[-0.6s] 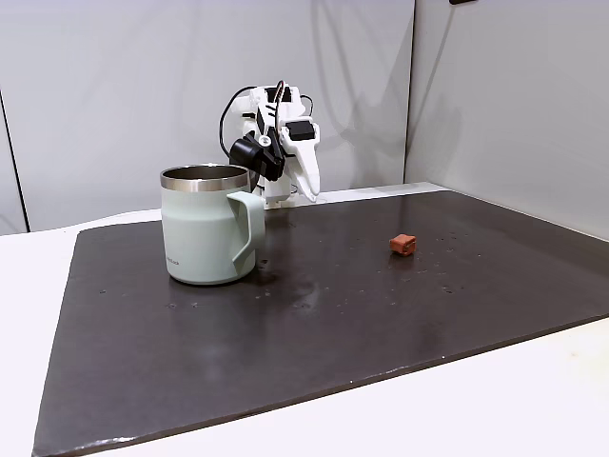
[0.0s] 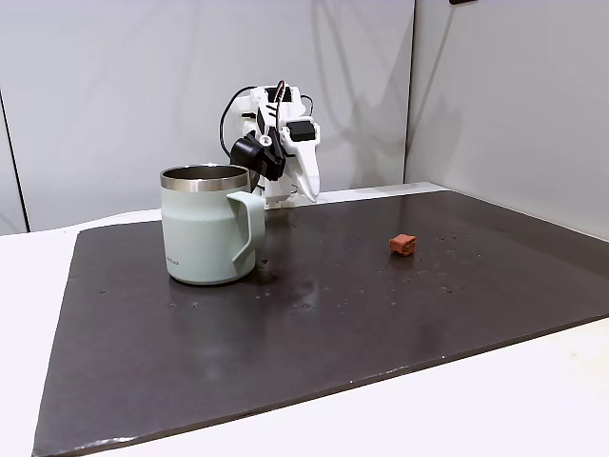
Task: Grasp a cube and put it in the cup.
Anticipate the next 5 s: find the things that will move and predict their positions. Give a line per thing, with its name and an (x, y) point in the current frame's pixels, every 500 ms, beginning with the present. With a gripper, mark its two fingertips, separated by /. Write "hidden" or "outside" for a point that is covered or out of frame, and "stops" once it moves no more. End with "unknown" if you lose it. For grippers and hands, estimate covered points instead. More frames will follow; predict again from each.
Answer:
white robot gripper: (315, 201)/(311, 198) (333, 184)/(329, 182) (351, 168)/(347, 165) (369, 159)/(365, 157) (385, 180)/(380, 180) (401, 202)/(396, 204) (406, 212)/(397, 212) (421, 220)/(395, 215) (422, 238)/(392, 228) (417, 255)/(391, 243) (410, 256)/(389, 245)

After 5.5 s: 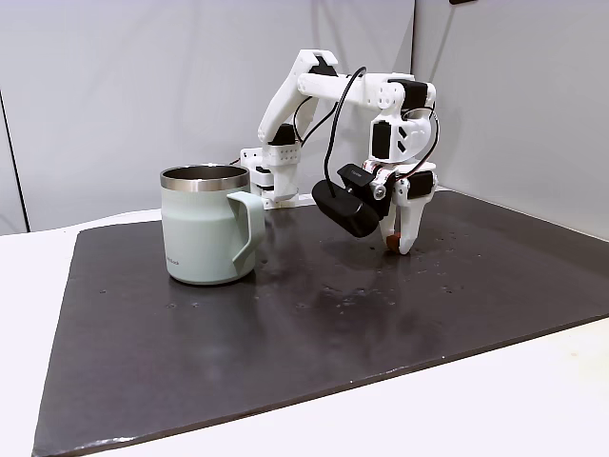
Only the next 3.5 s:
small red-orange cube: (398, 243) (407, 212) (416, 155) (399, 122) (319, 104) (248, 101) (220, 116) (191, 132)
white robot gripper: (403, 253)/(388, 244) (414, 221)/(397, 214) (422, 160)/(405, 157) (404, 126)/(389, 126) (318, 107)/(313, 109) (241, 103)/(245, 105) (211, 119)/(219, 119) (181, 136)/(192, 133)

